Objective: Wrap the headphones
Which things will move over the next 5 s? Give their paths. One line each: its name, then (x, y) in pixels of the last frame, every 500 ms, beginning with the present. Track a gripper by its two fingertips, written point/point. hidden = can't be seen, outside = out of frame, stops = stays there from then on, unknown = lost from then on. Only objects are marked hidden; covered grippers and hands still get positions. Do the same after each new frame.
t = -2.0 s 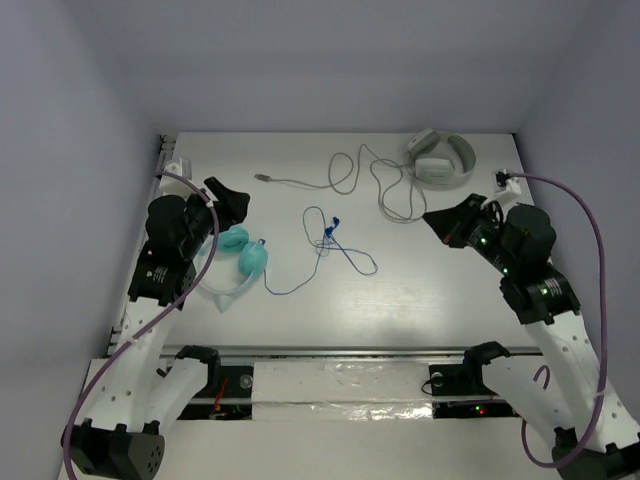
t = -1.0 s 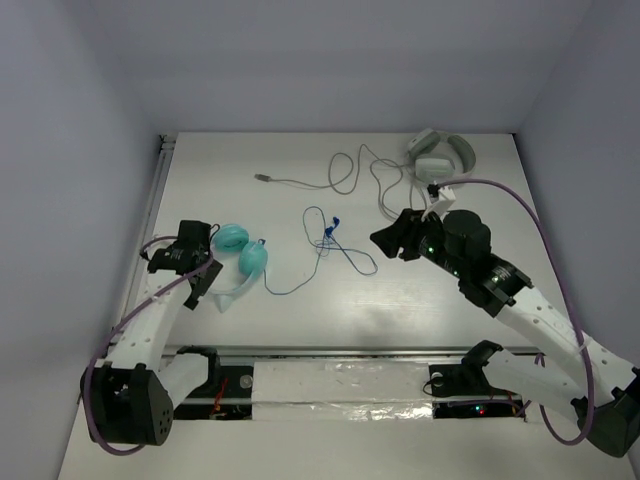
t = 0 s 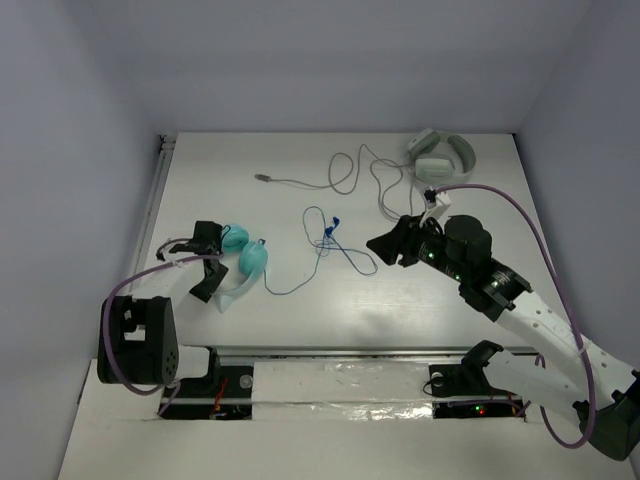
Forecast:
teal cat-ear headphones: (233, 262) (233, 262) (244, 245) (261, 191) (272, 166) (272, 151) (264, 128) (262, 123) (248, 138) (250, 169) (288, 210)
thin blue audio cable: (324, 248) (324, 248) (325, 247) (330, 236) (335, 230) (336, 227) (335, 222) (331, 219) (323, 216) (325, 224) (327, 252)
robot's left gripper: (206, 296)/(215, 282) (200, 288)/(204, 283) (208, 266)/(211, 263) (222, 182)/(226, 179) (239, 174)/(242, 173) (241, 158)/(244, 157) (233, 125)/(236, 124) (235, 120)/(237, 119) (217, 154)/(219, 150) (206, 194)/(209, 191) (256, 216)/(260, 215)
robot's right gripper: (367, 242)/(378, 240) (368, 241)/(379, 238) (367, 241)/(367, 241) (327, 234)/(344, 221) (305, 235)/(318, 222) (300, 227)/(309, 219) (308, 222)/(314, 217) (320, 233)/(320, 233) (337, 256)/(337, 256) (322, 248)/(322, 248) (320, 229)/(320, 229)

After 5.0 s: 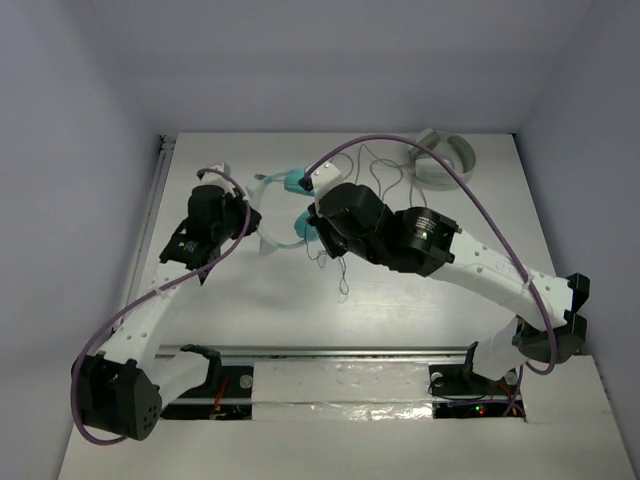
teal cat-ear headphones: (288, 210) (305, 237) (312, 255) (322, 266) (328, 257) (330, 237) (331, 216) (330, 199) (327, 179) (319, 156) (288, 157)
thin blue audio cable: (327, 252) (328, 257) (334, 262) (335, 265) (338, 261) (341, 248) (342, 235) (340, 224) (334, 202) (336, 197) (314, 206)
robot's left gripper: (256, 217)/(260, 215) (274, 238)/(279, 238) (272, 242)/(277, 243) (292, 254)/(296, 255) (298, 243)/(301, 244) (302, 220)/(305, 221) (298, 201)/(301, 202) (297, 187)/(301, 188) (292, 160)/(296, 161) (280, 149)/(284, 149) (241, 168)/(246, 166)
robot's right gripper: (320, 228)/(320, 228) (329, 214)/(329, 214) (356, 216)/(356, 216) (345, 191)/(345, 191) (370, 200)/(370, 200) (353, 218)/(353, 218) (336, 228)/(336, 228) (320, 232)/(331, 225) (323, 235)/(332, 229) (331, 246)/(331, 246) (318, 283)/(318, 283)

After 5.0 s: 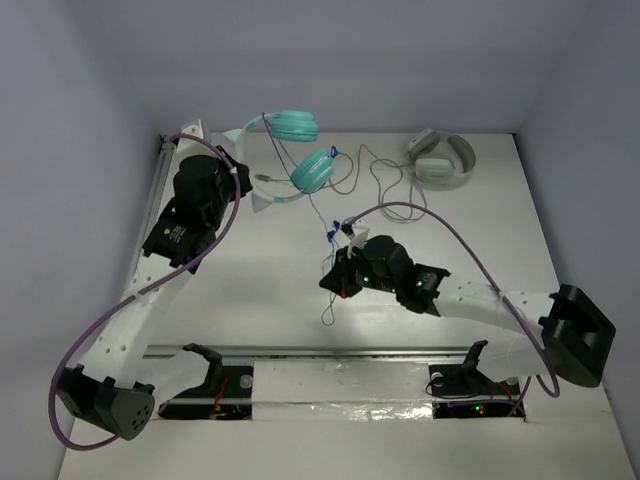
teal cat-ear headphones: (288, 157) (280, 180) (293, 223) (309, 256) (314, 260) (322, 277) (334, 261) (347, 234) (357, 209) (361, 192) (363, 173)
thin blue audio cable: (314, 206) (310, 222) (315, 244) (323, 263) (328, 266) (333, 270) (344, 254) (350, 236) (354, 217) (356, 206) (357, 191)
robot's left gripper: (241, 168)/(246, 166) (230, 192)/(234, 190) (252, 232)/(257, 230) (274, 258)/(278, 258) (272, 250)/(277, 251) (285, 260)/(290, 262) (297, 245)/(301, 247) (310, 224)/(314, 226) (319, 184)/(323, 186) (320, 168)/(324, 170) (320, 152)/(325, 154)
robot's right gripper: (318, 283)/(318, 283) (324, 302)/(324, 302) (324, 264)/(324, 264) (324, 245)/(324, 245) (343, 238)/(343, 238) (356, 219)/(356, 219) (362, 211)/(362, 211) (347, 217)/(353, 214) (338, 225)/(344, 223) (356, 239)/(365, 237) (342, 242)/(355, 237)

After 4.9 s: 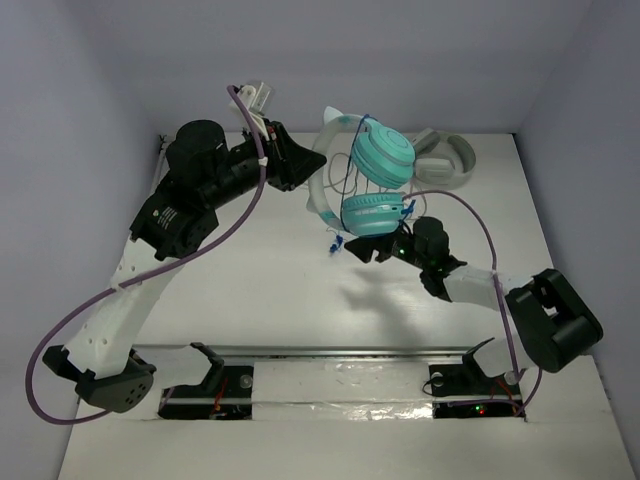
teal cat-ear headphones: (363, 176) (362, 162) (350, 136) (302, 109) (277, 120) (277, 139) (290, 168) (318, 239) (337, 289) (342, 301) (346, 279)
thin blue audio cable: (357, 192) (356, 186) (351, 168) (316, 159) (286, 164) (293, 179) (302, 198) (328, 251) (346, 288) (349, 294) (350, 275)
robot's left gripper: (321, 155)/(325, 156) (320, 142)/(324, 143) (304, 120)/(308, 121) (260, 120)/(264, 118) (229, 130)/(234, 128) (230, 146)/(235, 144) (242, 170)/(248, 169) (287, 232)/(292, 233) (306, 264)/(310, 267) (311, 273)/(315, 276) (318, 252)/(322, 255)
robot's right gripper: (344, 244)/(356, 240) (330, 239)/(341, 233) (329, 250)/(329, 250) (313, 299)/(313, 299) (312, 325)/(312, 325) (331, 313)/(331, 313) (327, 292)/(327, 292) (346, 254)/(346, 254) (373, 237)/(373, 237) (394, 223)/(394, 223) (383, 235)/(383, 235)

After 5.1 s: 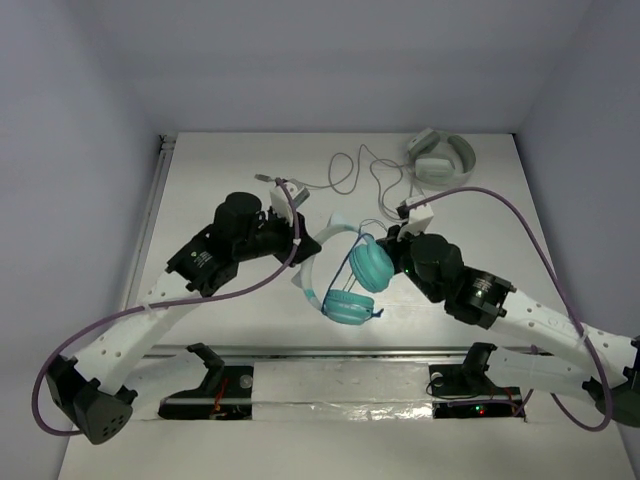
teal cat-ear headphones: (347, 273) (351, 232) (350, 217) (350, 203) (340, 201) (346, 215) (341, 237) (338, 251) (339, 258) (358, 279) (372, 250)
thin blue audio cable: (350, 270) (352, 243) (353, 229) (353, 216) (348, 216) (347, 228) (343, 247) (340, 256) (338, 258) (360, 285) (376, 254)
robot's left gripper: (317, 243)/(321, 246) (317, 206)/(320, 208) (315, 195)/(318, 196) (313, 193)/(317, 192) (299, 197)/(304, 195) (307, 218)/(312, 216) (305, 241)/(310, 239) (303, 259)/(307, 257) (302, 267)/(307, 266) (319, 273)/(324, 272) (331, 242)/(336, 242)
robot's right gripper: (377, 239)/(377, 239) (353, 246)/(353, 245) (349, 247)/(349, 247) (348, 253)/(348, 253) (331, 259)/(331, 259) (321, 258)/(321, 258) (325, 248)/(324, 255) (327, 254)/(325, 270) (321, 253)/(322, 268) (332, 240)/(338, 248) (435, 203)/(435, 203)

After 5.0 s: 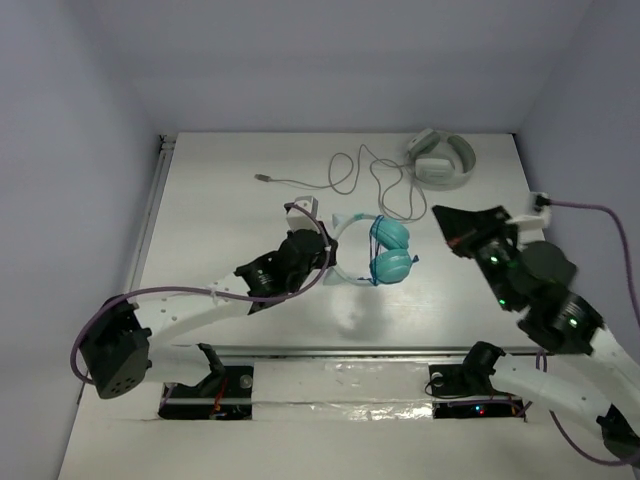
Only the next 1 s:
teal cat-ear headphones: (372, 250) (381, 268) (374, 277)
thin blue audio cable: (376, 254) (383, 274) (375, 282)
robot's left gripper: (331, 242)/(336, 242) (343, 253)/(348, 253) (339, 249)/(362, 251)
robot's right gripper: (435, 203)/(435, 203) (468, 226)/(479, 233) (474, 237)/(487, 243)

